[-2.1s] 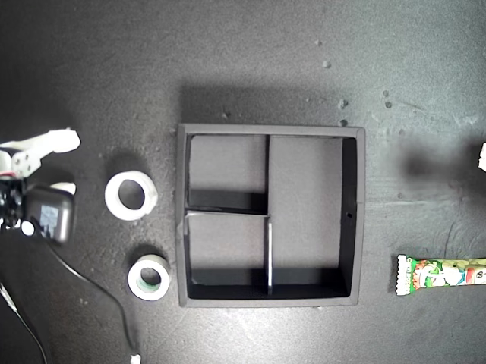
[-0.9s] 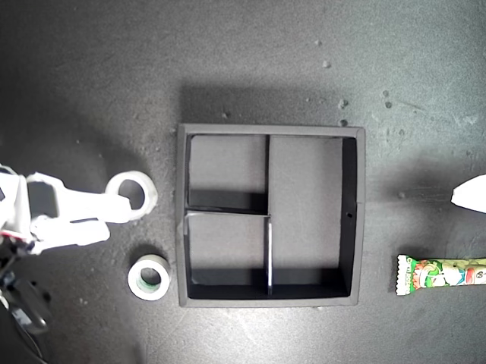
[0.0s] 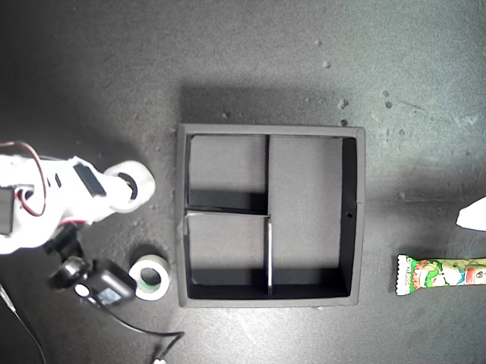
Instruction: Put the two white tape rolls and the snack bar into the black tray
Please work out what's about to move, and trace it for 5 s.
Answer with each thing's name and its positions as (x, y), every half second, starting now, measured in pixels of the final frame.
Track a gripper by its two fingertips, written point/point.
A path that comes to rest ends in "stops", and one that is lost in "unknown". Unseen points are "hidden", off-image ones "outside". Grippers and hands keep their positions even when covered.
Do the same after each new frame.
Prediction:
thin white tape roll: (129, 187) (151, 190) (178, 199) (220, 216) (233, 196) (236, 171) (230, 169) (224, 168) stops
green wrapped snack bar: (469, 272) (469, 272) (469, 272) (469, 272) (469, 272) (469, 272) (469, 272) (469, 272) (458, 259) (441, 222) (397, 189)
robot's left gripper: (121, 200)/(124, 198) (143, 204)/(144, 202) (154, 207)/(156, 206) (198, 231)/(200, 229) (218, 197)/(220, 196) (214, 196)/(216, 195) (210, 191)/(223, 180) (163, 290)/(177, 279) (131, 323)/(146, 315) (122, 305)/(136, 296) (130, 310)/(145, 302)
robot's right gripper: (448, 224)/(448, 224) outside (483, 102)/(483, 102) outside (420, 244)/(420, 244) (471, 298)/(471, 298) (470, 309)/(471, 277) (459, 295)/(458, 269) (469, 286)/(470, 283) (413, 218)/(412, 214) (396, 218)/(394, 217)

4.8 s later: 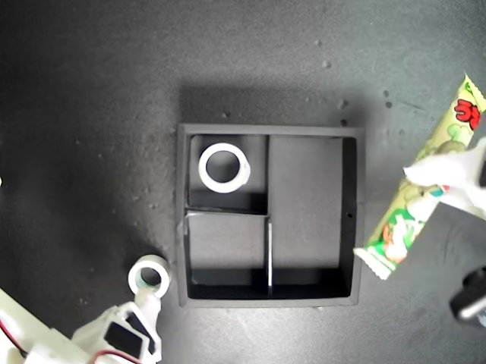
wide white tape roll: (150, 278) (150, 278) (150, 278) (149, 281) (144, 284) (152, 277) (222, 273) (218, 267) (213, 262) stops
green wrapped snack bar: (426, 179) (355, 203) (348, 210) (342, 199) (337, 188) (310, 188) (308, 202) stops
robot's left gripper: (122, 310)/(136, 302) (129, 301)/(143, 291) (125, 290)/(139, 279) (134, 294)/(148, 282) (130, 291)/(133, 289) (124, 279)/(126, 277) (208, 274)/(211, 273) (209, 274)/(228, 262) (179, 275)/(189, 268) (59, 198)/(59, 198) (78, 198)/(78, 197)
robot's right gripper: (412, 201)/(410, 199) (342, 226)/(339, 226) (336, 232)/(333, 232) (327, 216)/(325, 215) (327, 209)/(324, 208) (327, 205)/(302, 199) (376, 212)/(376, 211) (403, 232)/(403, 231) (425, 209)/(425, 209) outside (475, 187)/(475, 187)

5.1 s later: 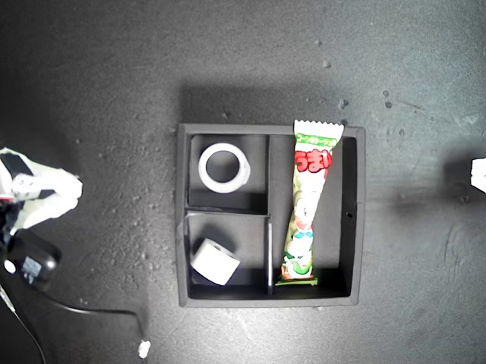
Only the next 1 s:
robot's left gripper: (80, 198)/(81, 198) (81, 193)/(82, 191) (68, 188)/(68, 188)
robot's right gripper: (471, 185)/(471, 185) (476, 179)/(476, 179) (483, 178)/(483, 178)

